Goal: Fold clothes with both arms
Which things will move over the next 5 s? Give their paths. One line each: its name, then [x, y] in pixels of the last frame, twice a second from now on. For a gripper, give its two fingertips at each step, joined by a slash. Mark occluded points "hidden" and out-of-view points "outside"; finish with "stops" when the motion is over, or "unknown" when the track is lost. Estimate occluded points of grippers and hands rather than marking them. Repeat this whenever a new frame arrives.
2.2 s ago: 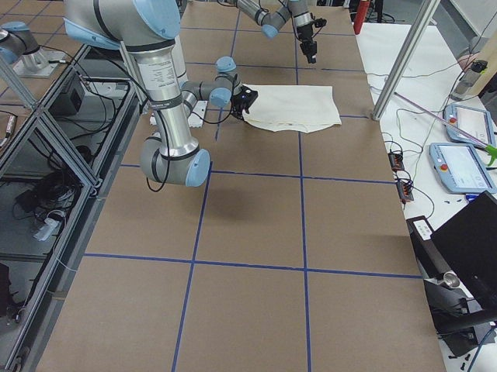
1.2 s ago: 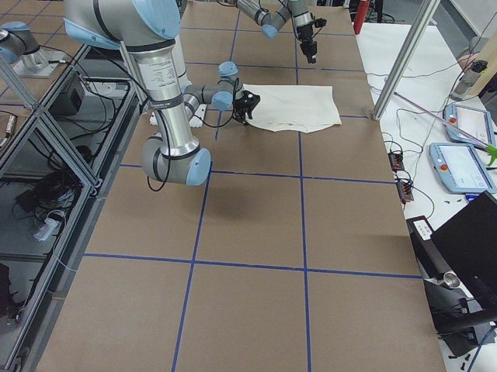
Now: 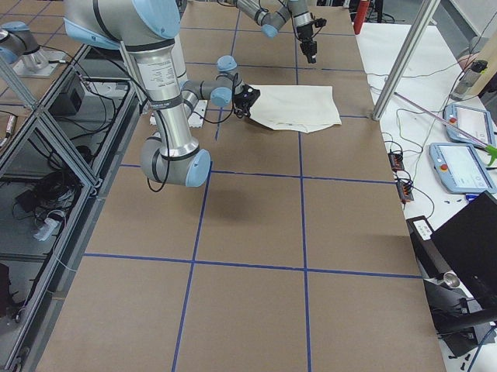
cream cloth garment: [291, 107] [289, 108] [288, 109] [286, 109] [286, 109] [285, 109] [285, 109] [284, 109] [274, 108] [271, 108] [275, 109]
robot's left gripper: [310, 64]/[314, 64] [305, 66]/[309, 66] [262, 79]/[267, 81] [244, 85]/[249, 88] [240, 86]/[245, 89] [237, 88]/[241, 91] [237, 89]/[240, 91] [237, 87]/[237, 87] [230, 71]/[230, 71] [237, 64]/[237, 64] [255, 69]/[255, 69]
robot's right gripper: [249, 116]/[249, 116] [246, 117]/[246, 117] [243, 117]/[242, 117] [241, 117]/[241, 117] [241, 116]/[241, 117] [241, 116]/[241, 116] [241, 116]/[241, 116] [241, 115]/[241, 115] [232, 110]/[232, 110] [242, 102]/[242, 103] [272, 103]/[272, 103]

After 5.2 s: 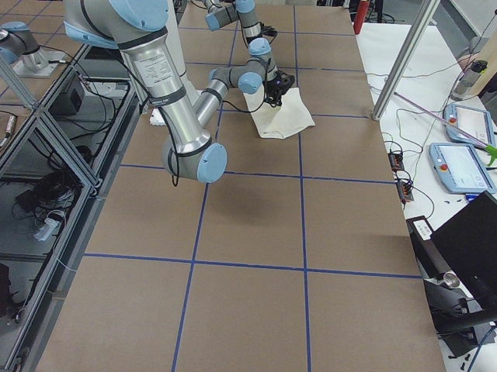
cream cloth garment: [276, 109] [281, 110] [285, 110] [290, 111] stops
robot's left gripper: [263, 73]/[264, 73] [280, 81]/[280, 81] [290, 83]/[290, 83] [295, 83]/[295, 83] [293, 74]/[295, 75] [276, 79]/[276, 79] [270, 88]/[270, 88] [265, 92]/[265, 92] [258, 93]/[258, 93] [249, 91]/[249, 91] [262, 85]/[262, 85]
robot's right gripper: [280, 105]/[280, 105] [297, 112]/[296, 113] [307, 115]/[307, 116] [310, 119]/[309, 119] stops

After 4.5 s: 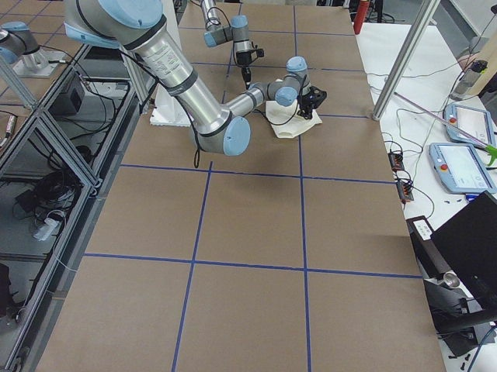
robot's left gripper: [249, 90]/[249, 90] [263, 85]/[263, 85] [276, 87]/[276, 87] [279, 89]/[279, 89] [279, 92]/[279, 92] [271, 94]/[271, 94] [261, 96]/[261, 96] [252, 99]/[252, 99] [248, 90]/[248, 90] [262, 92]/[262, 92] [265, 100]/[265, 100]
robot's right gripper: [310, 118]/[310, 119] [310, 119]/[310, 119] [311, 119]/[311, 119] [311, 119]/[311, 119] [312, 119]/[311, 119] [312, 118]/[311, 119] [311, 120]/[311, 120] [311, 121]/[311, 122] [314, 121]/[312, 123] [326, 113]/[318, 124] [327, 111]/[317, 124]

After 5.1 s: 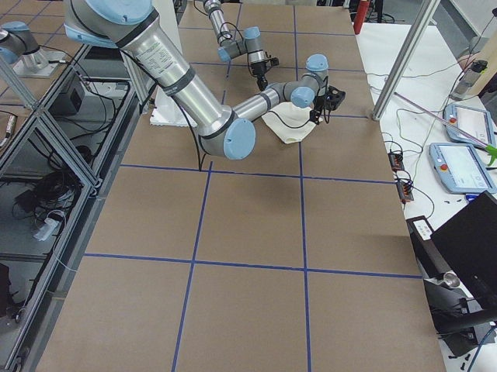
robot's left gripper: [265, 100]/[265, 100] [265, 94]/[265, 94] [275, 82]/[275, 82] [288, 58]/[288, 58] [296, 24]/[296, 24] outside outside outside stops
robot's right gripper: [327, 111]/[317, 124] [325, 109]/[315, 123] [309, 105]/[301, 118] [304, 110]/[297, 125] [301, 136]/[299, 153] [290, 177]/[292, 198] [270, 204]/[271, 229] [263, 215]/[264, 240] [262, 218]/[262, 243] [264, 219]/[263, 244] [265, 214]/[265, 239]

